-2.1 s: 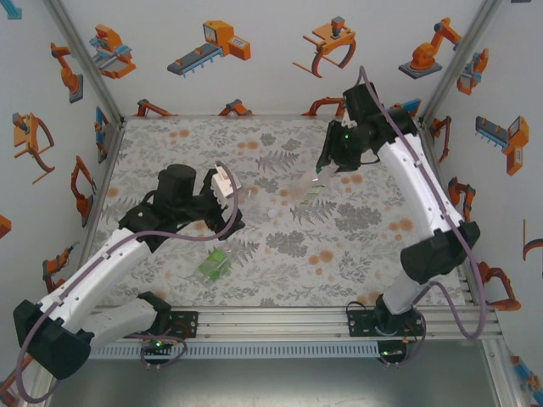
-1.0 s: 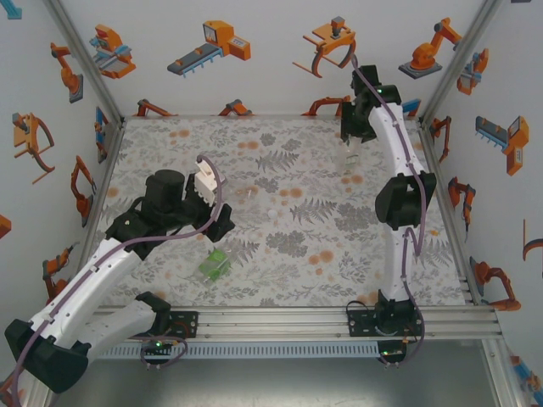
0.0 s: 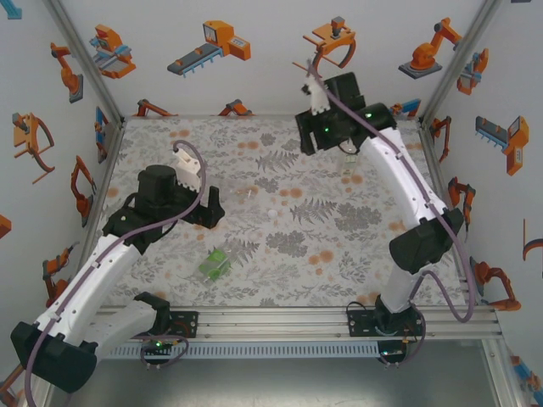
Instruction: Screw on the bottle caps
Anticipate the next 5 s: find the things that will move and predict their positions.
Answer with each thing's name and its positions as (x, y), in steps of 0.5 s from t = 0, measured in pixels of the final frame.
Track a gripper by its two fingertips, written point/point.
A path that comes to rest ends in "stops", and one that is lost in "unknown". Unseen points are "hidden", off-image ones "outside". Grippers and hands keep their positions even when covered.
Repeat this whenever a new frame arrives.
clear unlabelled plastic bottle: (231, 192) (231, 192) (231, 192) (231, 192) (233, 192) (243, 200) (248, 211) (248, 219) (245, 217) (243, 215) (237, 210)
robot's left gripper: (202, 188)/(224, 197) (187, 187)/(212, 192) (187, 191)/(212, 196) (188, 193)/(212, 198) (189, 195)/(212, 200) (200, 188)/(219, 199) (225, 186)/(237, 209) (249, 201)/(254, 224) (257, 206)/(261, 225) (260, 210)/(262, 224) (238, 204)/(245, 217)
robot's right gripper: (299, 134)/(317, 127) (244, 174)/(256, 157) (226, 189)/(233, 170) (223, 192)/(227, 178) (233, 195)/(235, 181) (257, 201)/(255, 182) (262, 223)/(254, 206) (258, 231)/(246, 219) (256, 228)/(244, 218) (258, 228)/(245, 218) (263, 227)/(245, 203)

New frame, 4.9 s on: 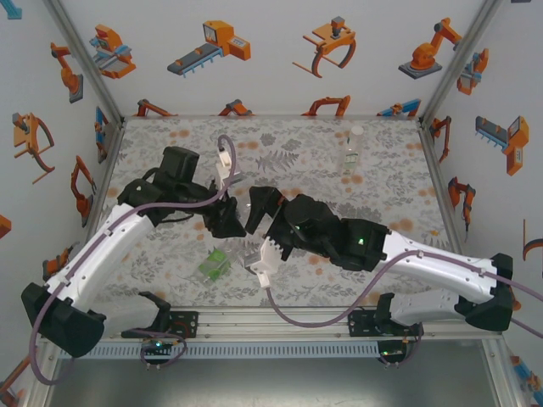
clear unlabelled plastic bottle: (241, 214) (220, 196) (204, 184) (197, 181) stops
robot's left gripper: (246, 206)/(251, 219) (213, 195)/(224, 205) (200, 189)/(213, 196) (195, 186)/(208, 195) stops
robot's right gripper: (263, 228)/(242, 207) (259, 223)/(263, 187) (258, 216)/(278, 209) (254, 219)/(270, 216) (246, 219)/(259, 216) (239, 219)/(253, 216) (247, 216)/(261, 212) (265, 200)/(278, 198) stops

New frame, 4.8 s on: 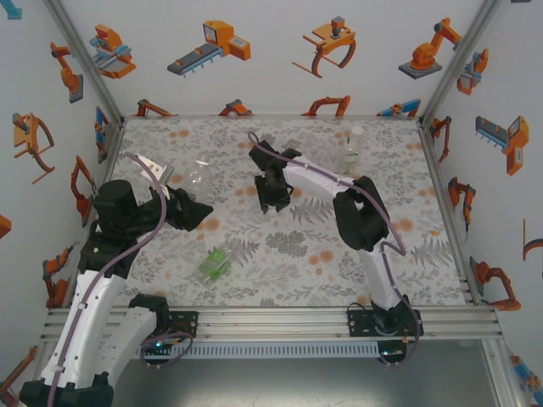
white bottle cap with blue top: (271, 213) (273, 213) (273, 212) (272, 211) (273, 213) (273, 214) (274, 216) (278, 217) (281, 218) stops
robot's right gripper: (262, 200)/(274, 198) (265, 203)/(276, 201) (264, 202)/(275, 200) (263, 198)/(273, 197) (263, 199)/(273, 198) (264, 203)/(274, 202) (269, 207)/(278, 206) (273, 203)/(285, 201) (274, 206)/(287, 205) stops

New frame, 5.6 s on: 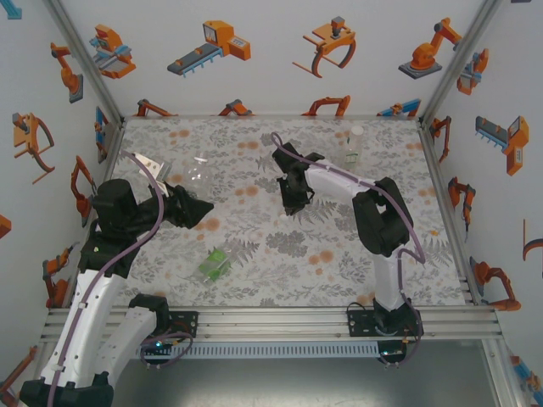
white bottle cap with blue top: (284, 218) (285, 218) (285, 219) (285, 221) (284, 227) (283, 238) stops
robot's right gripper: (285, 201)/(289, 201) (287, 204)/(287, 204) (290, 208)/(290, 208) (297, 204)/(301, 205) (278, 213)/(289, 213) (282, 219)/(290, 220) (284, 221)/(286, 221) (286, 225)/(288, 225) (288, 229)/(288, 229) (297, 223)/(297, 223) (277, 224)/(289, 225)

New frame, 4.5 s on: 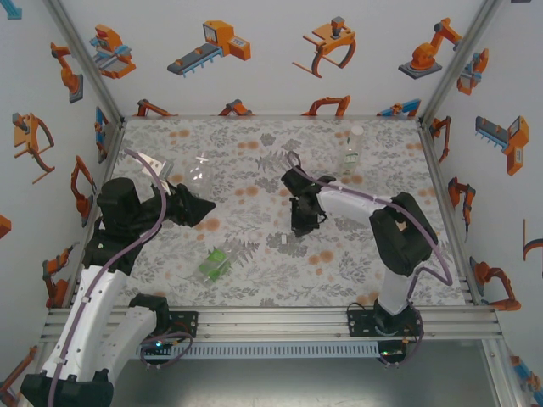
white bottle cap with blue top: (283, 239) (284, 239) (285, 238) (287, 232) (293, 232) (299, 232) stops
robot's right gripper: (297, 223)/(297, 223) (277, 224)/(289, 225) (280, 226)/(285, 226) (287, 219)/(291, 221) (302, 219)/(309, 225) (308, 208)/(318, 213) (296, 211)/(309, 212) (292, 219)/(305, 219) stops

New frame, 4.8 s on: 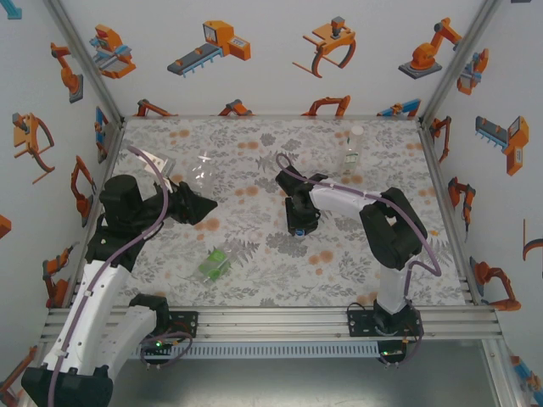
clear unlabelled plastic bottle: (200, 176) (204, 178) (227, 200) (239, 215) (242, 223) (242, 228) (242, 231) (242, 233) (240, 234) (241, 232) (244, 228)
white bottle cap with blue top: (300, 233) (300, 235) (288, 192) (275, 196) (269, 206) (266, 216) (267, 219) (266, 223) (264, 226) (264, 224) (268, 219)
robot's left gripper: (199, 183)/(211, 189) (200, 184)/(212, 190) (225, 200)/(231, 215) (236, 212)/(238, 232) (240, 216)/(241, 237) (243, 220)/(243, 241) (244, 225)/(244, 245) (244, 227)/(244, 246) (241, 228)/(241, 248) (245, 219)/(245, 240) (248, 215)/(248, 236)
robot's right gripper: (292, 222)/(303, 221) (293, 222)/(302, 222) (284, 177)/(293, 175) (271, 185)/(273, 175) (264, 205)/(262, 194) (262, 213)/(260, 202) (262, 223)/(260, 210) (259, 214)/(262, 205) (263, 208)/(268, 212) (258, 203)/(271, 213) (266, 194)/(285, 189)

